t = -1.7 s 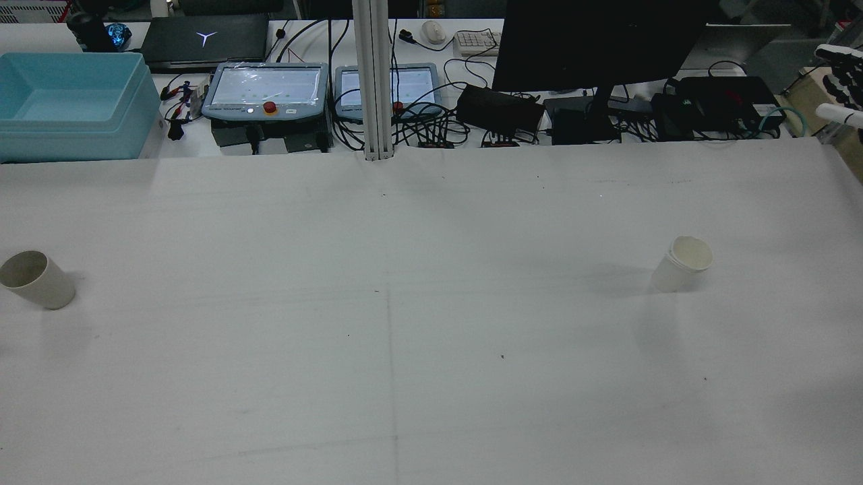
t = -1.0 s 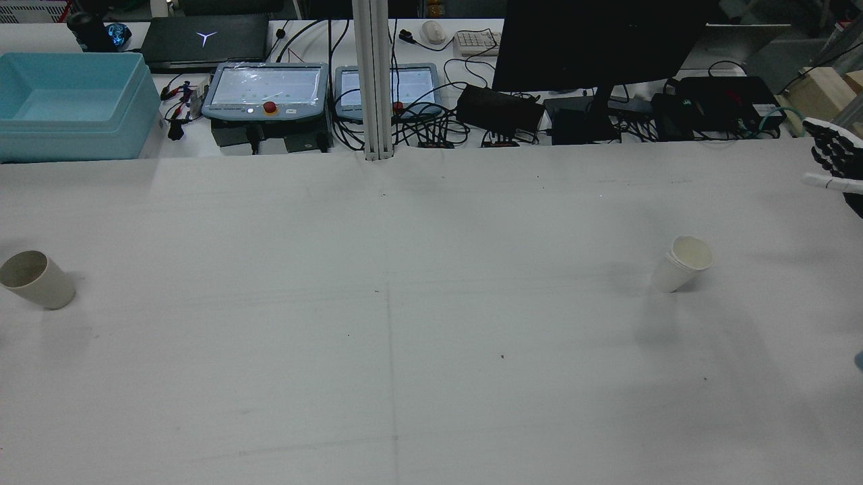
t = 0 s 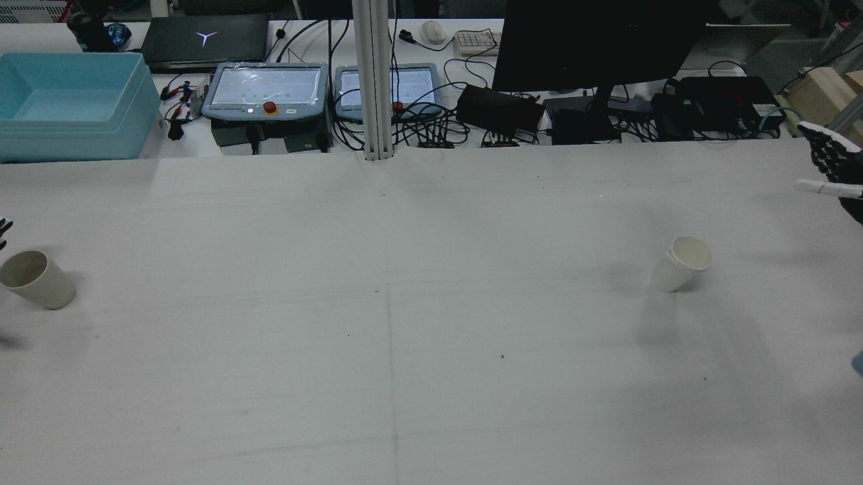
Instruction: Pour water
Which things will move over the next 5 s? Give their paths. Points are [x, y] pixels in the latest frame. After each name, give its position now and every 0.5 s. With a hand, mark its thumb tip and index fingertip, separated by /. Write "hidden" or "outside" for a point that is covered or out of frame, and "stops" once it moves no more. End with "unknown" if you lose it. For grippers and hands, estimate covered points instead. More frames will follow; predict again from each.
beige paper cup: [38, 279] [38, 279] [38, 279] [38, 279] [38, 279] [40, 278] [46, 271] [55, 251] [50, 230] [23, 213] [6, 203]
left robot hand: [0, 323]/[12, 221] [11, 324]/[27, 219] [21, 324]/[42, 217] [33, 326]/[52, 218] [49, 315]/[62, 216] [49, 319]/[79, 227] [53, 314]/[85, 222] [64, 290]/[93, 203] [61, 267]/[88, 179] [23, 250]/[55, 155] [0, 237]/[33, 139]
right robot hand: [796, 185]/[797, 125] [795, 185]/[797, 126] [794, 186]/[797, 126] [796, 186]/[798, 127] [798, 186]/[801, 125] [800, 185]/[804, 124] [813, 176]/[820, 113] [832, 190]/[827, 130] [819, 218]/[809, 160] [753, 244]/[740, 181] [711, 270]/[695, 200]

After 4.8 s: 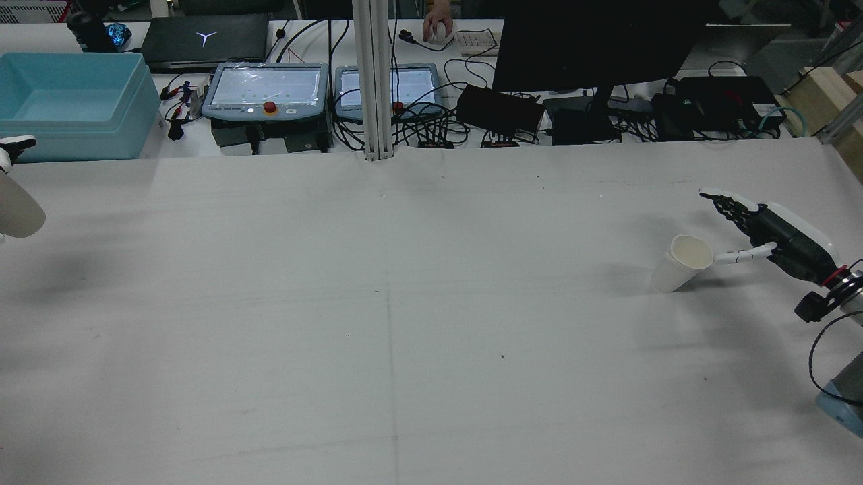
beige paper cup: [7, 203] [5, 204] [4, 205] [2, 213] hidden hidden hidden [198, 209] [262, 228] [322, 240] [350, 228]
white paper cup stack: [682, 263] [682, 263] [682, 263] [673, 257] [672, 266] [684, 229] [696, 161] [708, 93] [665, 53] [568, 92] [476, 167]
left robot hand: [1, 240]/[36, 141] [0, 238]/[33, 139] [0, 238]/[31, 140] [0, 243]/[19, 144] outside outside outside [202, 251]/[244, 164] [265, 274]/[307, 187] [323, 285]/[364, 203] [352, 273]/[391, 192]
right robot hand: [715, 259]/[700, 193] [716, 277]/[698, 207] [707, 285]/[691, 215] [673, 278]/[655, 231] [661, 271]/[648, 234] [664, 226]/[662, 182] [667, 157]/[674, 112] [671, 89]/[685, 41] [618, 59]/[636, 8] [523, 106]/[535, 48] [438, 184]/[438, 125]

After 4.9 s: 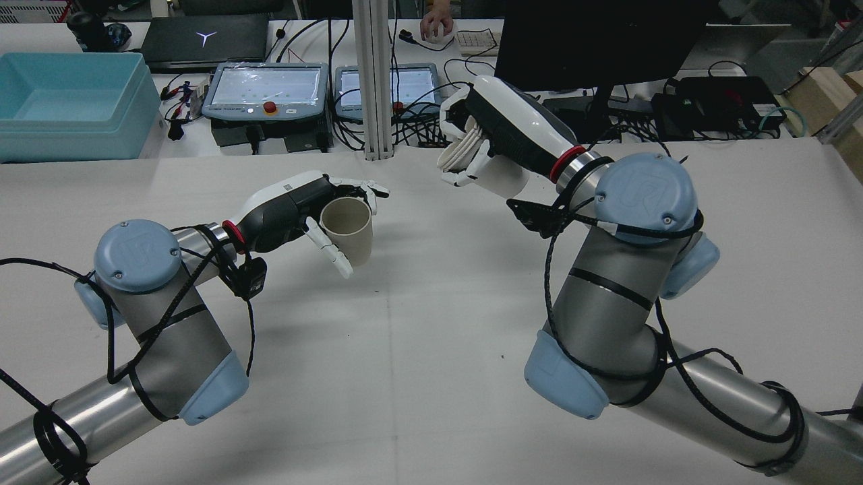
beige paper cup: [348, 230] [359, 221] [321, 215] [220, 207] [111, 208] [45, 227] [25, 247] [19, 256] [16, 265] [12, 277] [11, 284]
white paper cup stack: [483, 160] [455, 188] [569, 140] [688, 104] hidden [835, 183] [780, 214] [746, 226] stops
left robot hand: [349, 275]/[388, 194] [362, 265]/[401, 183] [322, 260]/[363, 174] [221, 251]/[264, 161] [113, 252]/[156, 159] [49, 273]/[90, 177] [27, 294]/[70, 194] [20, 304]/[64, 204] [16, 313]/[61, 212] [7, 321]/[51, 217] [4, 323]/[43, 218]
right robot hand: [444, 178]/[444, 119] [417, 204]/[418, 147] [524, 144]/[535, 91] [638, 101]/[658, 50] outside [811, 167]/[804, 139] [762, 206]/[762, 170] [762, 219]/[774, 159] [800, 203]/[828, 120] [809, 192]/[843, 102] [812, 193]/[847, 101]
human hand: [450, 32]/[437, 36] [450, 32]/[437, 36] [450, 32]/[437, 36] [451, 33]/[437, 37] [451, 34]/[438, 38] [450, 33]/[437, 37] [450, 32]/[436, 36] [450, 33]/[436, 37] [450, 35]/[438, 39] outside [427, 16]/[411, 23]

